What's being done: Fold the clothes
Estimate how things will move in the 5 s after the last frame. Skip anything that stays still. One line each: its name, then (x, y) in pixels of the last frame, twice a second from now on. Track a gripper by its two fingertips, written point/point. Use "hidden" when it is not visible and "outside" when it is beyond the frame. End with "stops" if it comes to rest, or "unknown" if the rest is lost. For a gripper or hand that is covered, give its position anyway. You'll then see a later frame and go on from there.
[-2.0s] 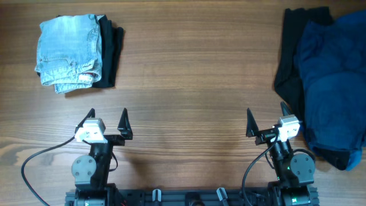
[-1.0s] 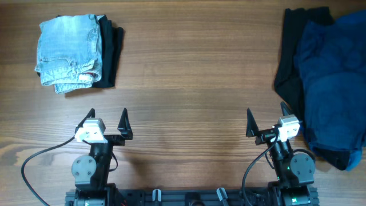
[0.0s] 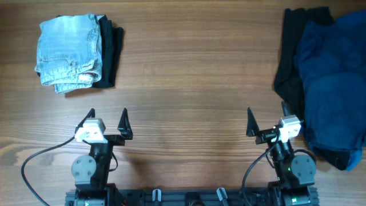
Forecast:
navy blue shorts: (337, 85) (337, 85) (337, 85) (337, 85) (337, 84) (337, 81) (336, 78) (331, 61) (210, 62) (203, 74) (203, 81)
robot's left gripper: (95, 109)/(125, 109) (105, 108)/(133, 112) (104, 74)/(132, 73) (121, 73)/(145, 68) (133, 76)/(155, 72) (141, 75)/(163, 73) (141, 73)/(164, 71) (141, 73)/(163, 71) (118, 62)/(143, 60) (117, 61)/(142, 59) (115, 60)/(140, 57)
robot's right gripper: (250, 108)/(281, 102) (253, 105)/(285, 97) (246, 55)/(279, 45) (240, 45)/(266, 47) (346, 61)/(359, 85) outside (361, 89)/(361, 89) (340, 26)/(340, 26) (225, 31)/(225, 31) (203, 57)/(209, 46) (225, 47)/(246, 42)

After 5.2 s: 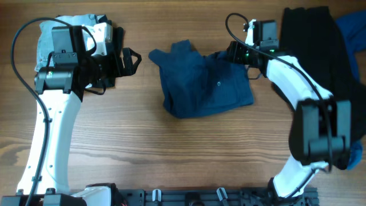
navy blue shorts: (203, 83) (202, 80) (200, 78) (203, 60) (200, 61) (200, 61) (200, 61) (201, 61) (203, 64) (190, 93) (185, 119)
robot's left gripper: (115, 61)/(140, 58) (115, 62)/(140, 59) (115, 59)/(140, 56) (115, 53)/(140, 51) (116, 55)/(141, 54) (118, 59)/(142, 56) (120, 62)/(143, 59) (120, 60)/(143, 57) (122, 56)/(140, 55) (105, 48)/(125, 47) (134, 66)/(150, 69)
robot's right gripper: (227, 51)/(244, 54) (220, 52)/(233, 58) (222, 43)/(222, 43) (234, 6)/(235, 6) (235, 29)/(254, 31) (220, 31)/(236, 36) (208, 36)/(218, 40) (228, 34)/(228, 34) (236, 25)/(236, 25) (195, 60)/(195, 60) (196, 68)/(196, 68)

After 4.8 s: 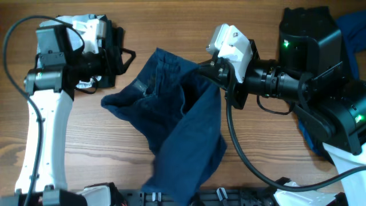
navy blue shorts: (176, 121) (197, 117) (197, 116) (197, 116) (197, 116) (198, 116) (189, 97) (184, 79) (205, 84) (183, 75) (181, 75)
robot's left gripper: (117, 55)/(135, 55) (130, 68)/(145, 71) (122, 83)/(138, 84) (120, 96)/(136, 98) (112, 94)/(128, 94) (134, 85)/(148, 89) (146, 81)/(146, 81) (120, 39)/(120, 39) (98, 56)/(98, 56) (112, 27)/(112, 27) (104, 26)/(131, 19)
robot's right gripper: (196, 68)/(196, 68) (196, 67)/(196, 66) (195, 63)/(196, 63) (196, 63)/(196, 62) (195, 60)/(195, 60) (195, 60)/(195, 60) (207, 48)/(207, 48) (230, 31)/(230, 30) (290, 43)/(290, 43) (253, 15)/(253, 15) (245, 21)/(270, 24)

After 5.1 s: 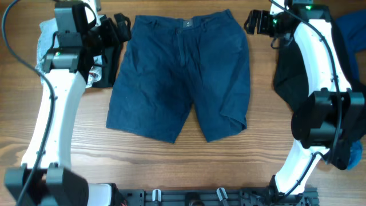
navy blue shorts: (181, 75) (181, 75) (182, 75) (185, 75) (185, 75) (185, 75) (189, 76) (198, 78) (198, 78) (198, 78) (201, 74)
robot's left gripper: (103, 30)/(130, 22) (102, 56)/(131, 47) (102, 64)/(130, 54) (102, 67)/(130, 57) (102, 66)/(130, 56) (102, 66)/(130, 56) (102, 66)/(130, 56) (102, 66)/(130, 56) (116, 82)/(131, 78) (147, 111)/(147, 111) (153, 128)/(156, 127)
robot's right gripper: (245, 28)/(270, 31) (232, 84)/(252, 87) (247, 93)/(247, 93) (264, 78)/(287, 90) (238, 98)/(257, 99) (248, 98)/(259, 99) (273, 97)/(273, 97) (272, 82)/(290, 91) (231, 92)/(248, 94) (231, 98)/(237, 98) (241, 68)/(243, 69)

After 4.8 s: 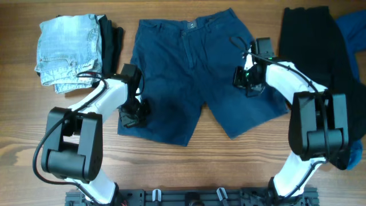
navy blue shorts: (198, 78) (207, 66) (207, 66) (207, 66) (197, 74) (188, 82) (188, 85) (189, 82) (191, 79) stops
robot's left gripper: (147, 125)/(147, 125) (152, 104)/(169, 98) (136, 34)/(159, 32) (137, 41)/(156, 41) (153, 45)/(153, 45) (124, 60)/(124, 60) (137, 62)/(137, 62) (134, 45)/(135, 45) (165, 46)/(165, 46) (153, 39)/(153, 39) (144, 32)/(144, 32)
robot's right gripper: (235, 83)/(238, 83) (248, 50)/(252, 52) (242, 40)/(265, 46) (234, 52)/(256, 56) (228, 64)/(250, 68) (229, 88)/(252, 95) (239, 98)/(243, 99) (238, 90)/(238, 90) (245, 62)/(247, 63) (248, 86)/(251, 88) (214, 118)/(226, 119)

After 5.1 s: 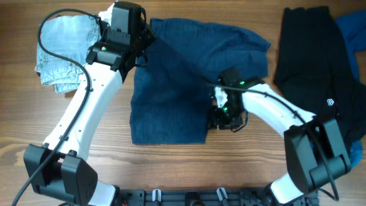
navy blue shorts: (189, 77) (189, 77) (192, 79) (198, 82) (200, 84) (201, 83) (203, 80) (206, 73) (210, 77) stops
robot's left gripper: (144, 32)/(144, 32) (144, 33)/(144, 33) (143, 39)/(143, 39) (137, 78)/(138, 78) (145, 72)/(145, 72) (145, 71)/(145, 71) (143, 82)/(143, 82) (148, 110)/(149, 110) (155, 104)/(155, 104) (156, 99)/(156, 99) (156, 99)/(156, 99)
robot's right gripper: (207, 127)/(219, 127) (202, 128)/(205, 128) (223, 124)/(224, 125) (260, 86)/(260, 86) (234, 113)/(248, 114) (238, 126)/(239, 126) (255, 99)/(255, 99) (270, 66)/(270, 66) (258, 80)/(283, 90) (232, 136)/(256, 144) (231, 133)/(249, 147)

